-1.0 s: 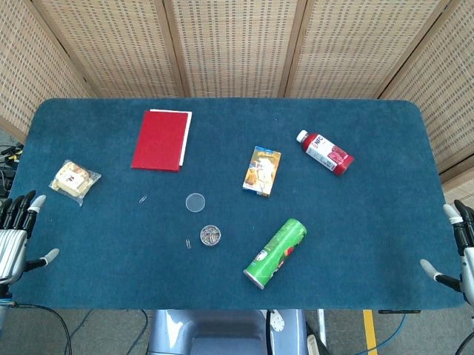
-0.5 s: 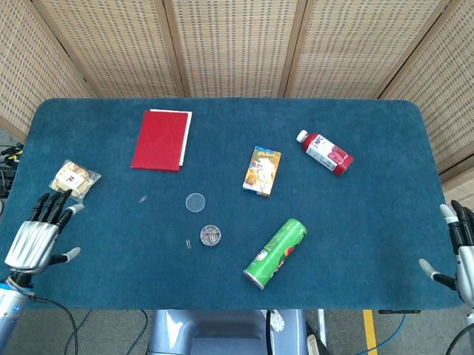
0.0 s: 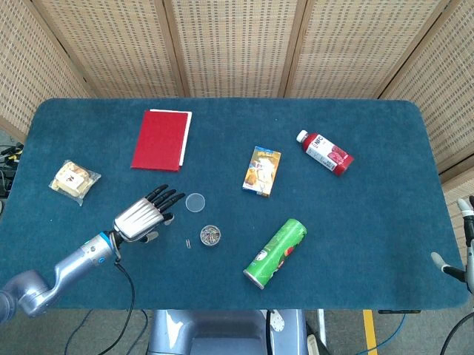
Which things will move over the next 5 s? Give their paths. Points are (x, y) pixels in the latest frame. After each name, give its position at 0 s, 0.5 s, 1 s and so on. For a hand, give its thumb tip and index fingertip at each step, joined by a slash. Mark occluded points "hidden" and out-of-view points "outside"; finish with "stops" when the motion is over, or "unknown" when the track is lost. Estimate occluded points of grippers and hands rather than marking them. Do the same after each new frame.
silver paper clip: (188, 243) (188, 243) (188, 243) (188, 243) (188, 243) hidden hidden hidden hidden (213, 236) (213, 236)
left robot hand: (157, 234)/(172, 220) (185, 242)/(193, 236) (188, 246)/(196, 240) (189, 246)/(195, 241) (188, 246)/(193, 242) (186, 244)/(190, 241) (186, 238)/(189, 235) (197, 228)/(200, 224) (207, 234)/(214, 227) (203, 236)/(227, 211) (159, 225)/(177, 182)
right robot hand: (433, 254)/(460, 200) (440, 254)/(470, 201) stops

